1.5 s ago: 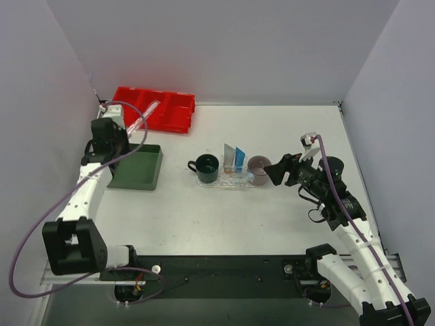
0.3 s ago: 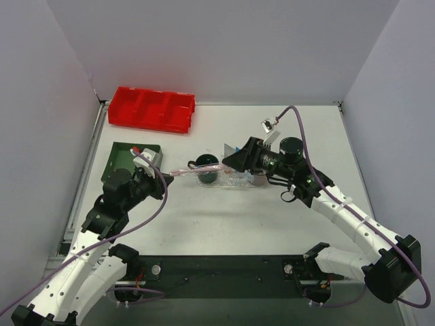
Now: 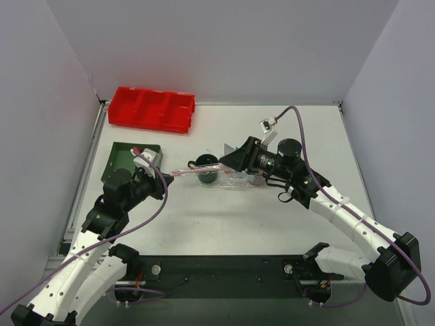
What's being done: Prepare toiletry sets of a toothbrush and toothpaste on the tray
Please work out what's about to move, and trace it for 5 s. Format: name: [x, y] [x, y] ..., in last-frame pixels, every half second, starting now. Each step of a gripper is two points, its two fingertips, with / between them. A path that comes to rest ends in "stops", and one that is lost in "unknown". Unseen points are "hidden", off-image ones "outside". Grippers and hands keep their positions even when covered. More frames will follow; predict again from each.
pink wrapped toothbrush: [199, 170] [199, 170] [200, 170] [207, 166] [214, 162] [217, 169] [218, 180] [215, 182] [215, 184] [216, 186] [209, 175]
robot's left gripper: [173, 177]/[173, 177] [173, 176]/[173, 176] [172, 176]/[172, 176] [171, 176]/[171, 176] [172, 174]/[185, 183] [187, 181]/[196, 194] [193, 186]/[199, 201] [192, 186]/[198, 201] [197, 193]/[199, 200] [199, 197]/[200, 200] [194, 192]/[197, 195]
robot's right gripper: [220, 160]/[227, 161] [219, 164]/[224, 165] [219, 163]/[222, 164] [220, 165]/[221, 166] [228, 159]/[229, 159] [241, 166]/[242, 166] [241, 171]/[242, 171] [239, 171]/[240, 171] [237, 173]/[238, 173] [237, 173]/[239, 173] [258, 162]/[264, 164]

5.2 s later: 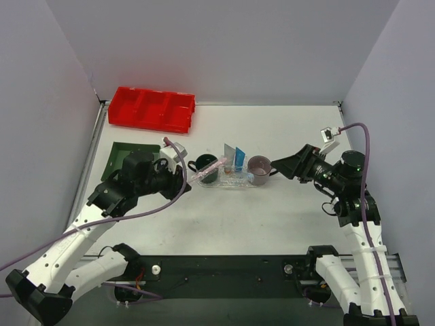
pink wrapped toothbrush: [207, 171] [215, 178] [218, 175] [219, 174] stops
robot's left gripper: [188, 185]/[191, 187] [191, 191]/[193, 194] [194, 184]/[197, 187] [195, 183]/[198, 185] [197, 181]/[200, 184] [200, 180]/[203, 182] [204, 177]/[207, 179] [207, 175]/[209, 178] [203, 170]/[213, 180] [205, 163]/[219, 176] [191, 154]/[208, 163]
robot's right gripper: [272, 163]/[281, 164] [276, 169]/[288, 168] [277, 170]/[289, 169] [277, 171]/[289, 169] [277, 171]/[289, 169] [277, 172]/[289, 170] [277, 172]/[289, 170] [276, 173]/[290, 171] [276, 173]/[290, 171] [276, 173]/[291, 170] [279, 171]/[294, 170]

